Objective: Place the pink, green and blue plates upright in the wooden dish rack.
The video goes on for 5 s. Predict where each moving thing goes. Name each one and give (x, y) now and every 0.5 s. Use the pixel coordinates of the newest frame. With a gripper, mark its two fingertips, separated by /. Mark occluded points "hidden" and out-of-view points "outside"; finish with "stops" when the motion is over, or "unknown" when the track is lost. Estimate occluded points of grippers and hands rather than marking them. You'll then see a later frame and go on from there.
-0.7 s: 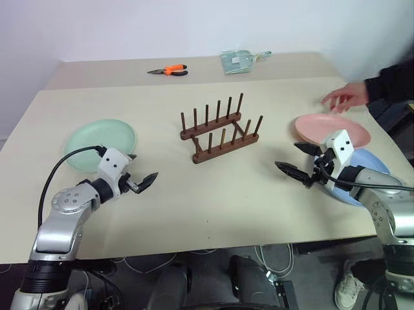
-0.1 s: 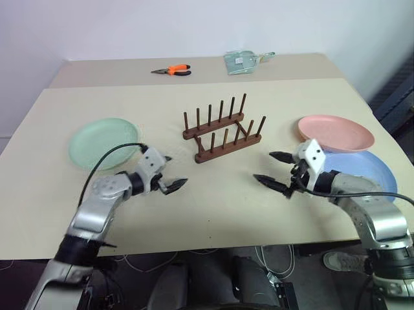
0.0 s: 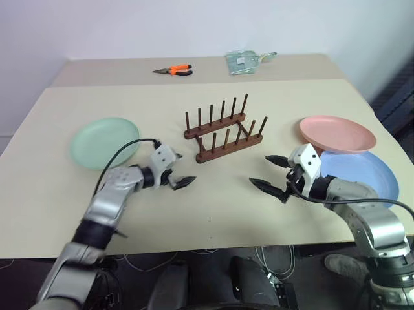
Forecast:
wooden dish rack: (223, 132) (234, 143) (246, 155) (248, 157) (245, 146) (243, 137) stops
pink plate: (335, 133) (335, 133) (335, 133) (335, 133) (335, 133) (335, 133) (336, 127) (338, 116) (313, 86) (294, 76) (286, 96)
left gripper: (196, 177)/(182, 156) (205, 180)/(197, 158) (214, 184)/(211, 160) (217, 190)/(214, 176) (228, 179)/(224, 173) (225, 175)/(220, 169) (230, 179)/(225, 170) (238, 177)/(234, 168) (232, 173)/(227, 164) (212, 159)/(206, 151) (170, 133)/(162, 128)
right gripper: (249, 179)/(265, 157) (254, 192)/(269, 170) (258, 205)/(274, 182) (274, 191)/(279, 185) (272, 171)/(276, 169) (284, 158)/(298, 140) (309, 152)/(323, 132) (336, 145)/(338, 140) (311, 115)/(314, 112) (293, 93)/(302, 86) (293, 86)/(311, 67)

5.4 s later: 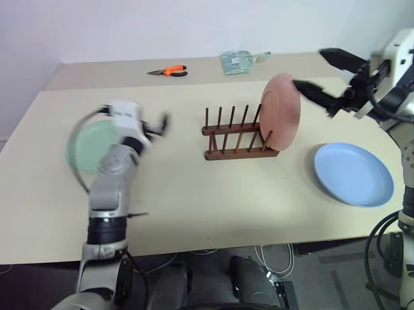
green plate: (103, 145) (106, 143) (158, 104) (206, 75) (226, 70) (246, 66) (253, 90) (250, 110) stops
blue plate: (356, 177) (356, 177) (356, 177) (356, 177) (356, 177) (356, 177) (356, 177) (356, 177) (355, 176) (376, 117) (287, 49)
left gripper: (137, 112)/(127, 108) (105, 155)/(101, 150) (132, 117)/(129, 112) (169, 77)/(167, 74) (178, 112)/(171, 105) (187, 163)/(174, 150) (210, 182)/(198, 166) (216, 183)/(204, 166) (222, 183)/(212, 166) (223, 186)/(214, 168) (213, 182)/(202, 165)
right gripper: (292, 81)/(318, 51) (229, 151)/(238, 114) (216, 151)/(223, 114) (219, 128)/(220, 110) (230, 105)/(231, 101) (244, 85)/(248, 84) (250, 93)/(254, 91) (286, 77)/(313, 67) (318, 139)/(340, 126) (338, 135)/(346, 128) (276, 40)/(280, 38)

